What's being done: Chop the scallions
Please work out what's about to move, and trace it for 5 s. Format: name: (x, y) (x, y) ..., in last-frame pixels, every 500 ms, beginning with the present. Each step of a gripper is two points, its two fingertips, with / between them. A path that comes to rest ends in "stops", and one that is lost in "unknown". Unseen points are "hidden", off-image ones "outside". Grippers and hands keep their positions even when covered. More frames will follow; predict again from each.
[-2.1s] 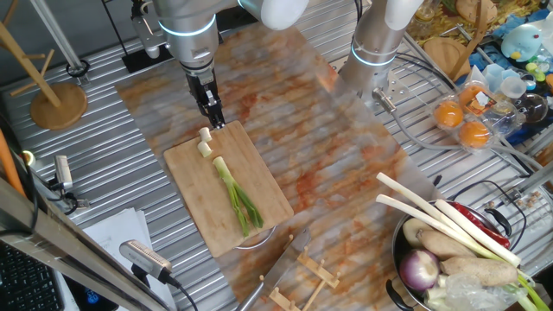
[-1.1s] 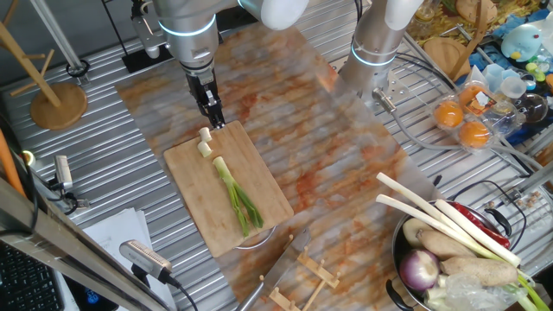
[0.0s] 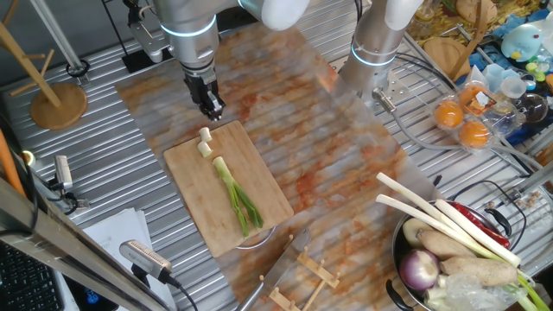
gripper: (214, 122)/(207, 113) (211, 118)/(210, 118) (210, 120)/(210, 120) (208, 124)/(208, 124) (207, 126)/(207, 126) (207, 128)/(207, 128) (208, 132)/(208, 132) (210, 137)/(210, 137) (216, 151)/(216, 151) (225, 158)/(225, 158) (236, 167)/(236, 167)

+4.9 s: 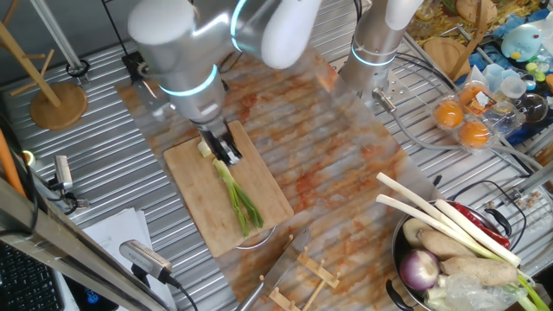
gripper: (230, 163)/(230, 163) (236, 167)/(236, 167) (233, 168)/(233, 168) (232, 169)/(232, 169) (232, 169)/(232, 169) (245, 187)/(245, 187) (259, 214)/(257, 213) (261, 219)/(257, 216) (258, 219)/(258, 219) (272, 235)/(265, 231) (277, 248)/(271, 243)

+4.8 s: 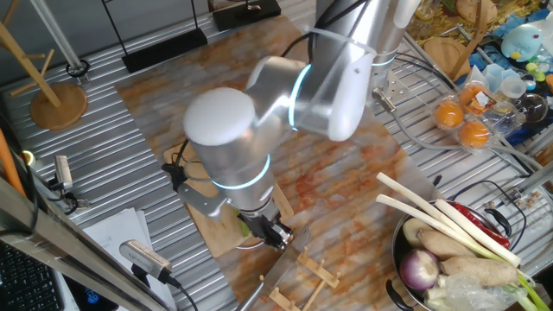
gripper: (278, 246)/(271, 242) (278, 260)/(272, 254) (278, 263)/(272, 258) (279, 265)/(273, 260) (281, 266)/(274, 261) (282, 268)/(276, 263) (281, 269)/(275, 264) (281, 270)/(275, 265) (280, 272)/(274, 267) stops

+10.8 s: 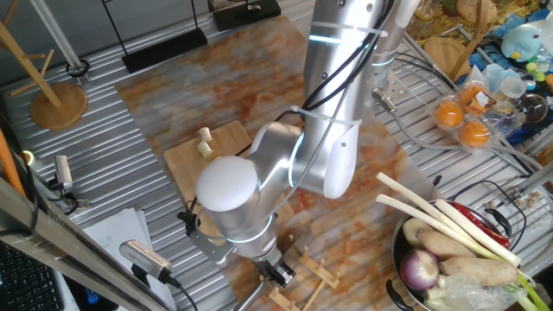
steel kitchen knife: (275, 271) (274, 270) (274, 268) (271, 254) (269, 241) (266, 227) (259, 220) (251, 212) (242, 203) (224, 185) (209, 171)
gripper: (282, 279)/(278, 275) (280, 277)/(279, 277) (280, 274)/(280, 274) (283, 270)/(282, 270) (285, 259)/(285, 259) (272, 239)/(271, 239) (254, 218)/(253, 218) (248, 209)/(247, 209) (248, 208)/(248, 208) (231, 192)/(230, 192) (212, 173)/(212, 172)

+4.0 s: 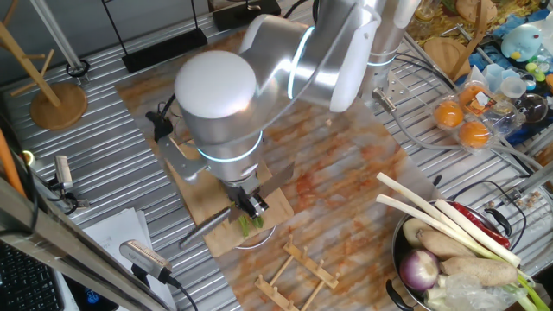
steel kitchen knife: (242, 203) (224, 185) (209, 171) (204, 169) (202, 168) (204, 166) (206, 164) (209, 165) (211, 165) (212, 165) (215, 164)
gripper: (248, 208)/(248, 207) (229, 191)/(229, 190) (211, 172)/(211, 172) (210, 173)/(209, 172) (214, 172)/(213, 172) (216, 168)/(216, 168) (211, 170)/(211, 170) (216, 169)/(215, 169) (216, 170)/(216, 170) stops

